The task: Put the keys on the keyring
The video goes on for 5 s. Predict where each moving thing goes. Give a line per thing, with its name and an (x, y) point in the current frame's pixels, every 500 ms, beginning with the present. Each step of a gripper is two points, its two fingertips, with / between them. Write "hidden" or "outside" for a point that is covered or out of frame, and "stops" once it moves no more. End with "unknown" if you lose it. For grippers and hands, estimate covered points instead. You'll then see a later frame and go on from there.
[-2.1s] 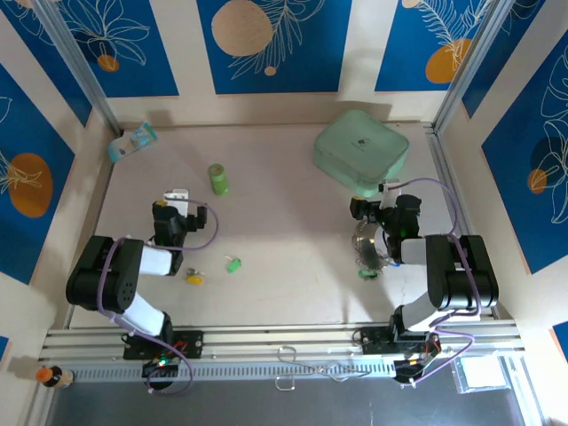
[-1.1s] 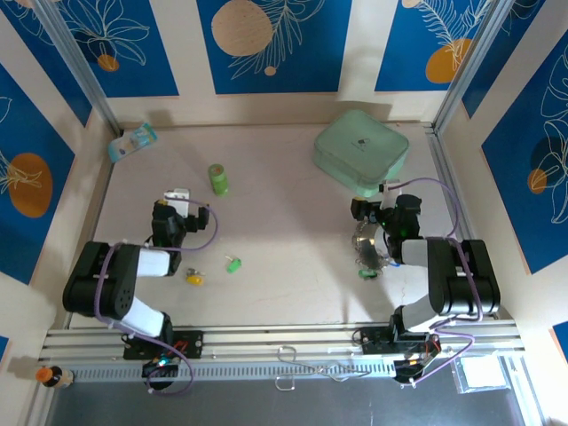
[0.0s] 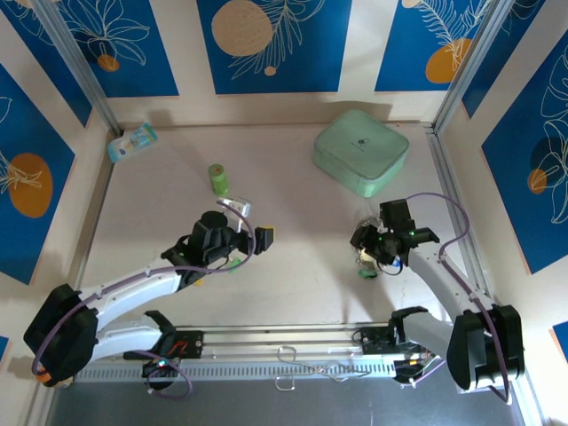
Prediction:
large metal keyring with tagged keys: (375, 246) (375, 246) (374, 246) (367, 246) (358, 246) stops
robot's right gripper: (357, 242)/(371, 251) (371, 242)/(384, 253) (371, 235)/(386, 246) (349, 238)/(364, 246) (334, 240)/(350, 245) (350, 253)/(362, 257) (350, 258)/(361, 263) (336, 259)/(347, 259) (334, 246)/(340, 245) (333, 244)/(339, 242) (340, 243)/(348, 239)

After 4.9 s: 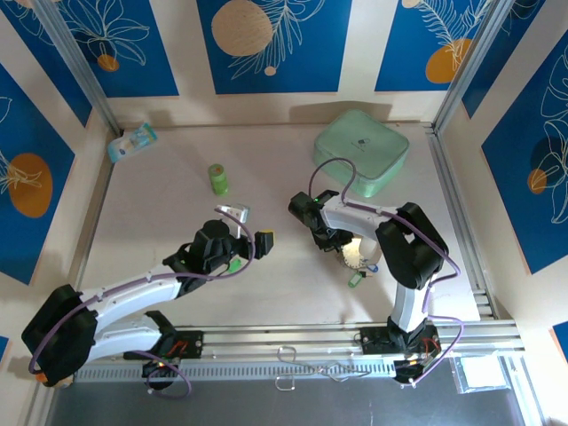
large metal keyring with tagged keys: (358, 246) (358, 246) (358, 246) (358, 246) (358, 246) (359, 246) (355, 245) (329, 245) (330, 249) stops
robot's right gripper: (339, 243)/(346, 239) (329, 244)/(336, 241) (332, 246)/(338, 243) (333, 245)/(341, 241) (338, 245)/(344, 241) (341, 245)/(345, 242) (344, 242)/(345, 242) (316, 241)/(316, 241) (314, 252)/(314, 252) (310, 252)/(321, 246) (320, 232)/(330, 230)

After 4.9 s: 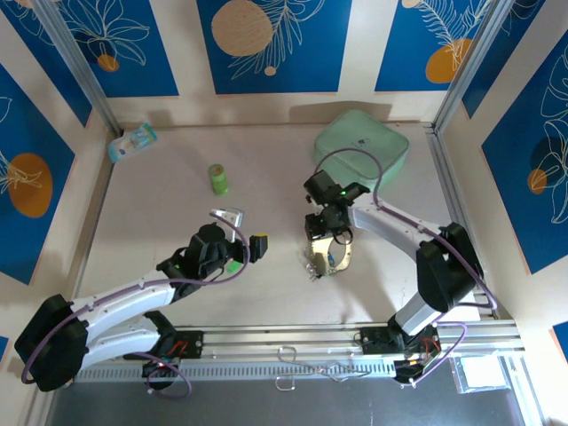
robot's right gripper: (314, 234)/(325, 231) (338, 233)/(346, 232) (322, 230)/(330, 229) (319, 224)/(324, 222) (324, 223)/(325, 223) (335, 215)/(340, 214) (350, 229)/(357, 230) (339, 225)/(348, 225) (352, 230)/(361, 230) (349, 223)/(359, 226) (347, 228)/(354, 230)

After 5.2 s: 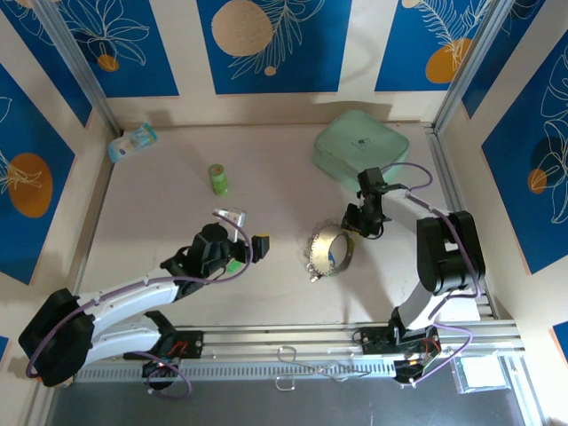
large metal keyring with tagged keys: (330, 250) (330, 250) (328, 247) (318, 223) (303, 239) (294, 251) (288, 251) (288, 256) (285, 255) (279, 252) (272, 245)
robot's left gripper: (238, 227)/(266, 236) (238, 227)/(266, 236) (237, 226)/(265, 235) (228, 219)/(258, 231) (224, 209)/(247, 226) (252, 220)/(260, 235) (270, 230)/(273, 241) (280, 234)/(282, 247) (282, 238)/(283, 247) (280, 240)/(281, 241) (263, 207)/(263, 208)
robot's right gripper: (347, 229)/(354, 232) (348, 231)/(352, 233) (344, 223)/(344, 223) (317, 210)/(318, 210) (304, 219)/(305, 219) (301, 233)/(301, 233) (296, 242)/(295, 242) (290, 243)/(290, 242) (287, 245)/(287, 244) (287, 245)/(286, 232) (296, 245)/(299, 230)

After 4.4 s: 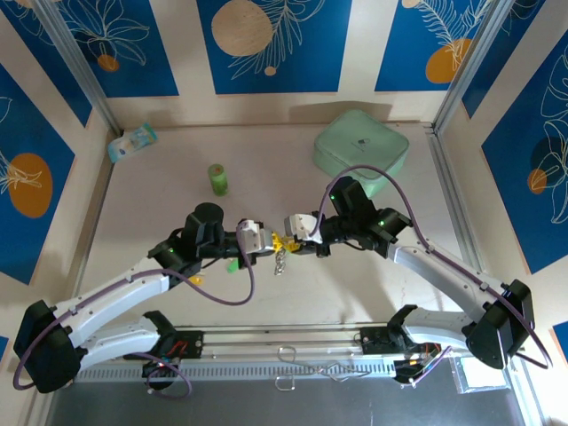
large metal keyring with tagged keys: (280, 254) (273, 247) (266, 240) (258, 233) (257, 238) (255, 243) (262, 247) (274, 251) (284, 255) (281, 259) (278, 262)
robot's left gripper: (282, 243)/(282, 244) (264, 213)/(264, 214) (270, 199)/(270, 199) (265, 219)/(265, 219) (264, 224)/(264, 224) (263, 225)/(264, 225) (231, 207)/(255, 194) (251, 217)/(262, 233) (275, 234)/(278, 249) (278, 246)/(278, 246) (277, 252)/(277, 253)
robot's right gripper: (286, 246)/(285, 240) (305, 231)/(310, 216) (268, 263)/(269, 252) (266, 239)/(271, 229) (266, 232)/(270, 222) (265, 228)/(266, 227) (272, 232)/(273, 232) (286, 235)/(286, 234) (286, 242)/(287, 241) (284, 246)/(284, 245) (283, 254)/(283, 246)

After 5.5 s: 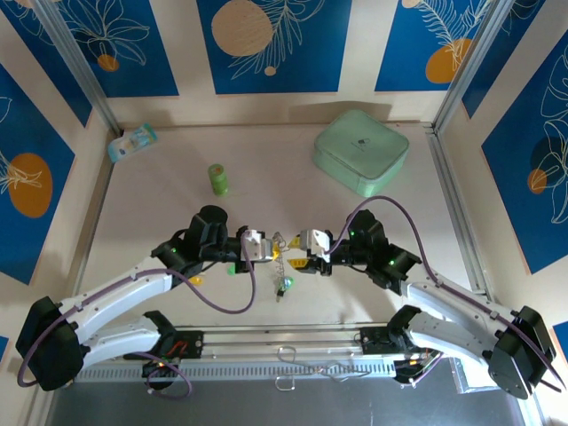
large metal keyring with tagged keys: (280, 260) (281, 263) (280, 263) (281, 263) (277, 255) (255, 238) (221, 229) (192, 228) (187, 236) (193, 240) (194, 241)
robot's left gripper: (278, 251)/(278, 251) (278, 252)/(278, 253) (278, 253)/(278, 254) (278, 248)/(278, 255) (276, 248)/(276, 249) (255, 225)/(255, 225) (213, 212)/(214, 212) (180, 212)/(181, 212) (179, 222)/(179, 222) (185, 227)/(185, 227) (186, 227)/(186, 227)
robot's right gripper: (289, 260)/(290, 246) (283, 259)/(283, 252) (283, 256)/(284, 249) (282, 254)/(282, 254) (283, 255)/(284, 243) (298, 228)/(304, 216) (287, 230)/(292, 220) (263, 248)/(269, 239) (267, 253)/(273, 245) (266, 256)/(272, 247) (264, 257)/(271, 249)

